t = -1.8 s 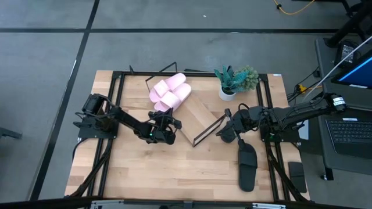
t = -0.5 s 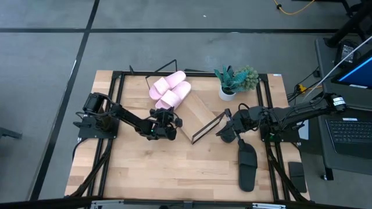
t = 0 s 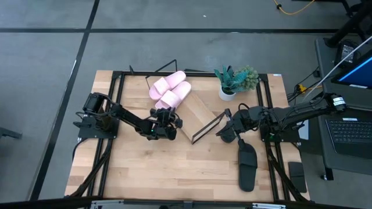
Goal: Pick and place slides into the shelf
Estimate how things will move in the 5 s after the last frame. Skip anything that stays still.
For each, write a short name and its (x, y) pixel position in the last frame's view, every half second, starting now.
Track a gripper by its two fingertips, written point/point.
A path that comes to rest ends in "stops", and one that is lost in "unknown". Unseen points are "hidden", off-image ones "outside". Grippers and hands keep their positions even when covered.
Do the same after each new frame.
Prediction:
robot's left gripper: (173, 107)/(175, 108) (172, 106)/(175, 108) (173, 107)/(175, 109) (170, 109)/(173, 111) (173, 115)/(176, 117) (177, 115)/(177, 115) (174, 113)/(174, 113) (171, 108)/(171, 108) (172, 107)/(172, 107) (173, 107)/(173, 107) (172, 118)/(172, 118)

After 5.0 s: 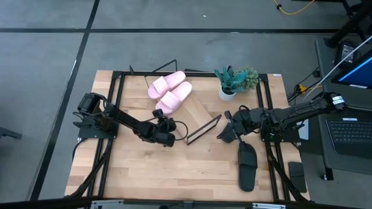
robot's left gripper: (172, 118)/(172, 118) (166, 114)/(166, 114) (163, 110)/(163, 110) (163, 109)/(163, 109) (163, 108)/(163, 108) (161, 115)/(161, 115) (157, 120)/(157, 120) (153, 118)/(153, 118) (153, 114)/(153, 114) stops
robot's right gripper: (217, 139)/(217, 138) (217, 139)/(217, 138) (217, 139)/(217, 138) (217, 139)/(217, 138) (217, 139)/(217, 138) (217, 138)/(217, 137) (217, 138)/(217, 137) (216, 134)/(215, 133) (215, 132)/(215, 131) (215, 126)/(215, 125) (221, 121)/(220, 120)

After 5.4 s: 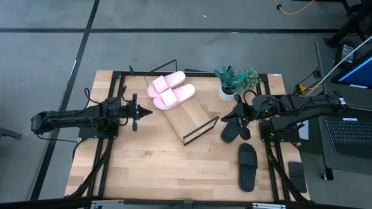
robot's right gripper: (221, 121)/(221, 120) (222, 124)/(222, 123) (222, 122)/(221, 121) (225, 119)/(225, 118) (225, 129)/(225, 129) (235, 138)/(235, 138) (240, 153)/(240, 153) (247, 172)/(247, 172) (248, 179)/(248, 179) (247, 180)/(248, 180) (248, 174)/(251, 171)

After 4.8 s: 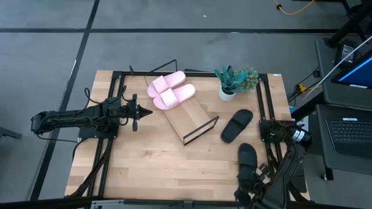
black slide sandal: (248, 167) (248, 167) (248, 166) (248, 165) (247, 164) (246, 163) (240, 166) (231, 166) (222, 163) (212, 159) (205, 145)
robot's right gripper: (247, 177)/(249, 176) (247, 173)/(253, 167) (251, 164)/(257, 158) (251, 162)/(257, 157) (250, 160)/(254, 156) (250, 159)/(254, 156) (249, 158)/(250, 158) (238, 159)/(238, 159) (227, 153)/(227, 152) (216, 152)/(216, 152) (206, 138)/(206, 138)

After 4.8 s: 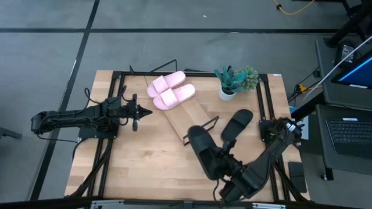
black slide sandal: (208, 153) (202, 132) (194, 121) (189, 114) (187, 107) (186, 110) (185, 114) (186, 116) (185, 118) (184, 118) (182, 117)
robot's right gripper: (209, 145)/(209, 145) (202, 126)/(202, 126) (191, 112)/(191, 112) (184, 109)/(184, 108) (183, 101)/(183, 101) (179, 103)/(178, 103) (179, 108)/(179, 108) (181, 114)/(180, 113) (179, 116)/(179, 116) (179, 114)/(179, 114) (179, 114)/(177, 113)

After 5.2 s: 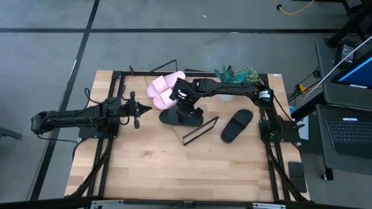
robot's left gripper: (152, 108)/(152, 108) (152, 108)/(152, 108) (152, 108)/(152, 108) (152, 108)/(152, 108) (152, 108)/(152, 108) (153, 112)/(153, 112) (153, 112)/(153, 112) (153, 114)/(153, 114) (153, 110)/(153, 113) (158, 115)/(157, 118) (163, 119)/(164, 122)
robot's right gripper: (180, 115)/(178, 113) (182, 116)/(178, 112) (185, 116)/(181, 111) (178, 104)/(178, 104) (187, 113)/(187, 113) (194, 134)/(194, 134) (194, 154)/(194, 154) (205, 140)/(205, 140) (210, 135)/(210, 135) (212, 141)/(212, 141) (212, 141)/(212, 141)

